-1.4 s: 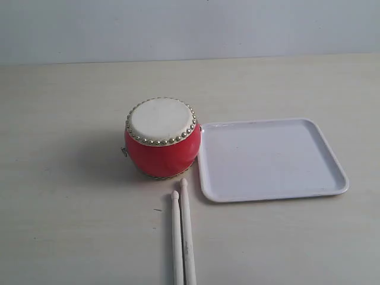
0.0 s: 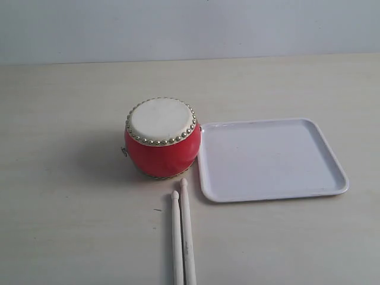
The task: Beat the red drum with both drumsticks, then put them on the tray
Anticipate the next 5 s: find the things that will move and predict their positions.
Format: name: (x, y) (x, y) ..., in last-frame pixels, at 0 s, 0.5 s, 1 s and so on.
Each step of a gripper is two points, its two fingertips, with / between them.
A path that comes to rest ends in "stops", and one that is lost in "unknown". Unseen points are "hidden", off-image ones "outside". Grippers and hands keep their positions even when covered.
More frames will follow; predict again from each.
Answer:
robot's left gripper: outside outside outside outside outside outside (30, 152)/(30, 152) (98, 216)/(98, 216) (141, 246)/(142, 247) (192, 251)/(193, 251) (174, 209)/(175, 209)
robot's right gripper: outside outside outside outside outside outside (322, 143)/(322, 143) (236, 203)/(236, 203) (237, 201)/(237, 201) (239, 203)/(239, 203) (239, 209)/(239, 209)

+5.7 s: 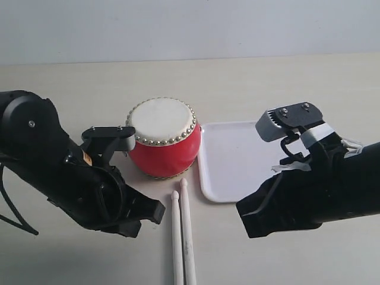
white wooden drumstick: (177, 241) (177, 241) (176, 241) (175, 241) (175, 241) (177, 241) (179, 241) (178, 241) (173, 240) (165, 234) (145, 209)
white wooden drumstick: (188, 234) (188, 234) (188, 234) (188, 234) (190, 234) (195, 234) (201, 234) (208, 234) (217, 234) (216, 235) (210, 235)
robot's left gripper: (136, 233)/(139, 234) (146, 244)/(172, 248) (161, 248)/(188, 250) (170, 254)/(184, 256) (163, 255)/(183, 259) (167, 259)/(188, 263) (173, 265)/(194, 269) (171, 265)/(183, 268) (169, 262)/(180, 266) (159, 246)/(169, 252) (155, 212)/(165, 218)
robot's right gripper: (239, 211)/(239, 210) (245, 208)/(245, 208) (246, 209)/(246, 208) (247, 210)/(247, 210) stops

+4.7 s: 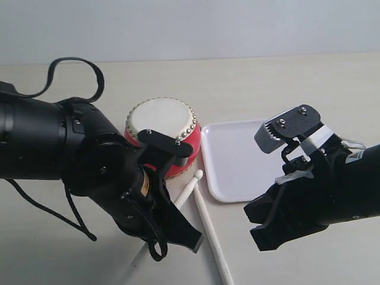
white wooden drumstick: (160, 229) (135, 195) (83, 132) hidden hidden hidden hidden hidden (15, 132) (35, 134) (53, 134)
white wooden drumstick: (211, 235) (210, 236) (210, 236) (210, 236) (210, 236) (208, 236) (203, 236) (206, 235) (217, 182) (239, 124) (247, 111)
robot's left gripper: (160, 231)/(170, 238) (139, 189)/(149, 196) (79, 132)/(91, 139) outside/(7, 102) outside outside outside outside outside (26, 133)/(37, 144) (62, 119)/(69, 128)
robot's right gripper: (247, 213)/(247, 213) (248, 208)/(248, 208) (245, 206)/(252, 202) (210, 208)/(228, 199) (209, 241)/(226, 233) (204, 264)/(222, 252) (199, 262)/(215, 252) (203, 255)/(211, 249) (207, 202)/(216, 194) (234, 124)/(243, 114) (250, 119)/(256, 109)

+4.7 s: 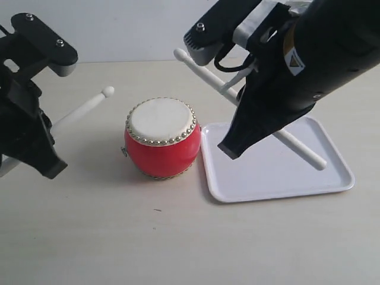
white wooden drumstick: (49, 135) (56, 133) (63, 132) (69, 130) (68, 133) (63, 135) (47, 101) (80, 163) (91, 104) (92, 122) (108, 155)
white wooden drumstick: (250, 109) (246, 112) (241, 115) (238, 119) (238, 126) (231, 116) (226, 146) (249, 98) (218, 129) (223, 131) (236, 102)
robot's left gripper: (39, 138)/(48, 148) (81, 127)/(88, 136) (84, 132)/(91, 141) (73, 122)/(80, 131) (63, 123)/(70, 132) (83, 158)/(88, 168) (47, 98)/(54, 109) (83, 159)/(87, 168) (85, 106)/(92, 116) (82, 112)/(89, 122) (105, 166)/(110, 175)
robot's right gripper: (243, 122)/(252, 112) (237, 128)/(242, 118) (227, 129)/(232, 120) (239, 132)/(243, 122) (244, 149)/(246, 139) (245, 113)/(249, 103) (236, 159)/(239, 150) (250, 112)/(255, 101) (225, 142)/(229, 132) (234, 157)/(238, 148) (237, 116)/(243, 106)

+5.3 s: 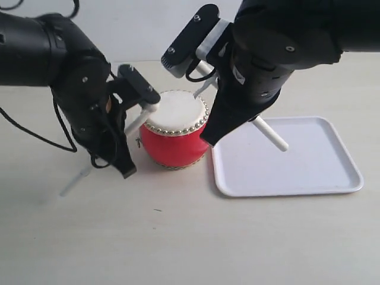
white wooden drumstick: (109, 150) (193, 99) (259, 73) (275, 85) (283, 105) (277, 123) (270, 133) (268, 145) (267, 153) (267, 156) (267, 157)
white wooden drumstick: (235, 100) (259, 89) (274, 85) (270, 96) (278, 108) (298, 116) (299, 123) (294, 129) (295, 133) (295, 136) (294, 138)
red drum: (175, 129) (175, 129) (175, 129) (175, 129) (175, 129) (170, 128) (165, 127) (160, 126) stops
robot's left gripper: (107, 151)/(113, 160) (176, 91)/(185, 97) (259, 70)/(270, 71) (269, 87)/(277, 85) (279, 107)/(287, 104) (280, 124)/(286, 120) (267, 134)/(274, 131) (267, 144)/(275, 139) (258, 149)/(275, 141) (259, 137)/(276, 129) (275, 96)/(277, 95)
robot's right gripper: (234, 114)/(241, 105) (252, 98)/(261, 93) (270, 91)/(279, 87) (260, 106)/(268, 102) (270, 116)/(277, 111) (299, 125)/(307, 121) (293, 122)/(301, 120) (291, 133)/(298, 130) (291, 133)/(299, 131) (288, 136)/(305, 131) (278, 105)/(279, 105)

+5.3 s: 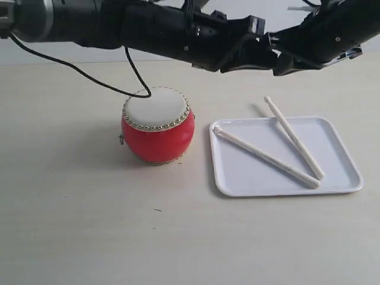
robot's left gripper: (282, 56)/(282, 56) outside outside outside outside outside outside outside outside stops
robot's right gripper: (272, 74)/(272, 74) (267, 2)/(267, 2) outside outside outside outside outside outside stops

